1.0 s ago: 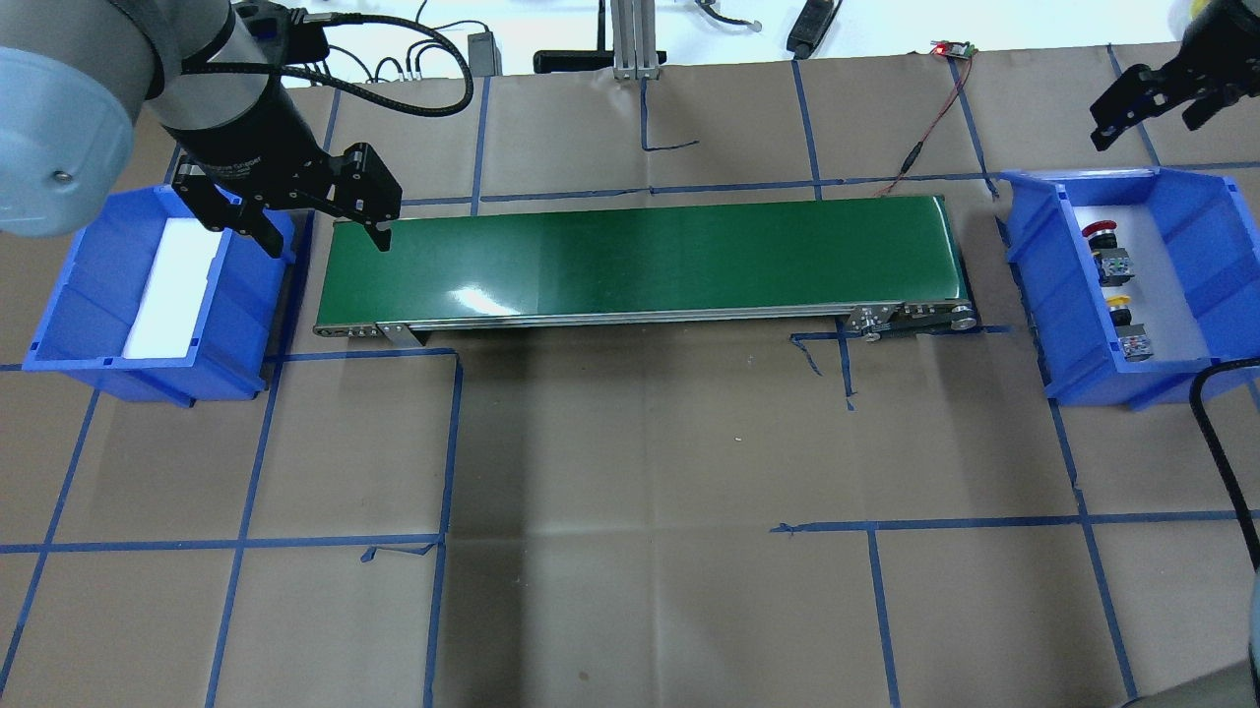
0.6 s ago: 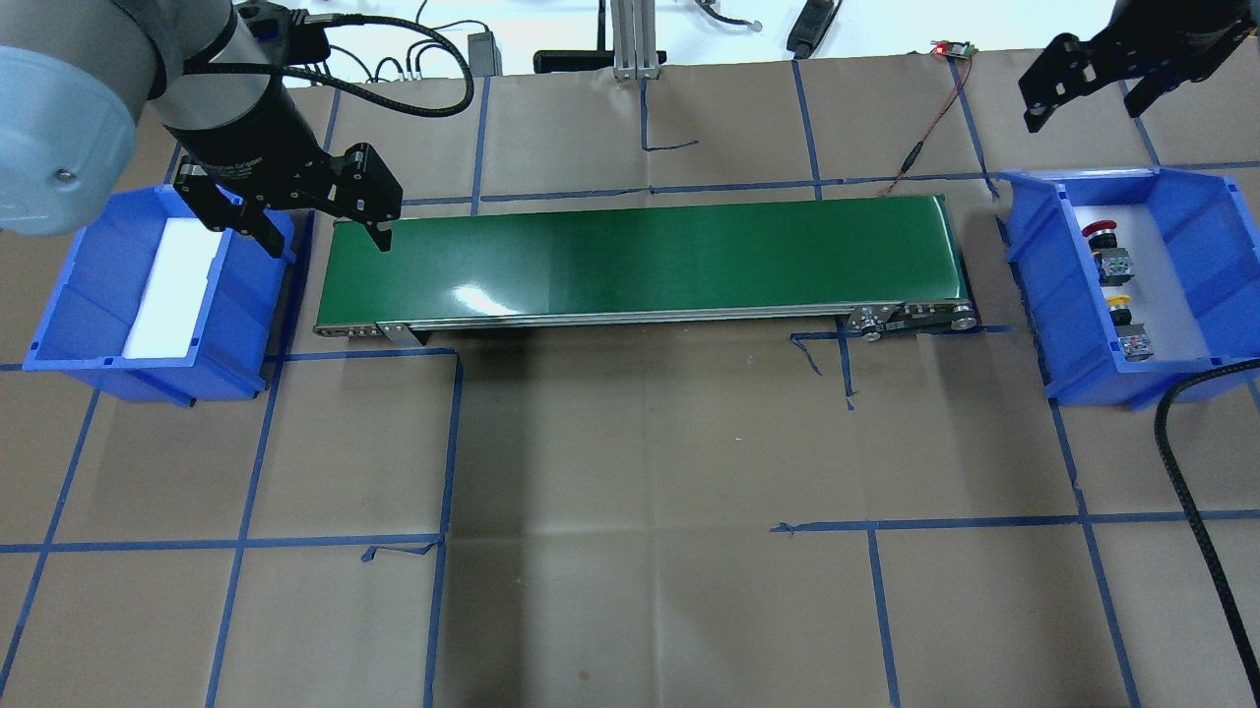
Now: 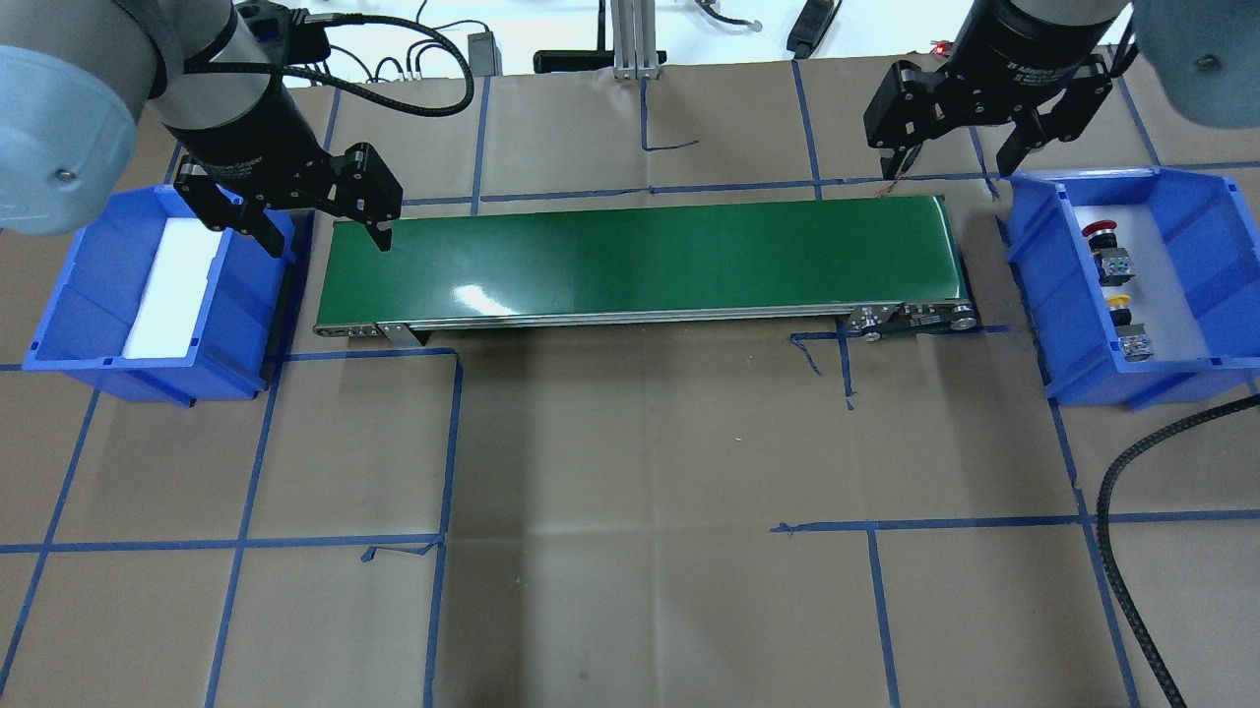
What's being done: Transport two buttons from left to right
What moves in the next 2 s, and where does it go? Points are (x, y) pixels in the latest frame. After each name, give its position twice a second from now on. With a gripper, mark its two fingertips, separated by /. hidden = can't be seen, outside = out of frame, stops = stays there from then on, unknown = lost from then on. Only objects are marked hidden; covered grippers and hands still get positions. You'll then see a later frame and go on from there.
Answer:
robot's right gripper: (891, 169)/(997, 167) (875, 202)/(983, 204) stops

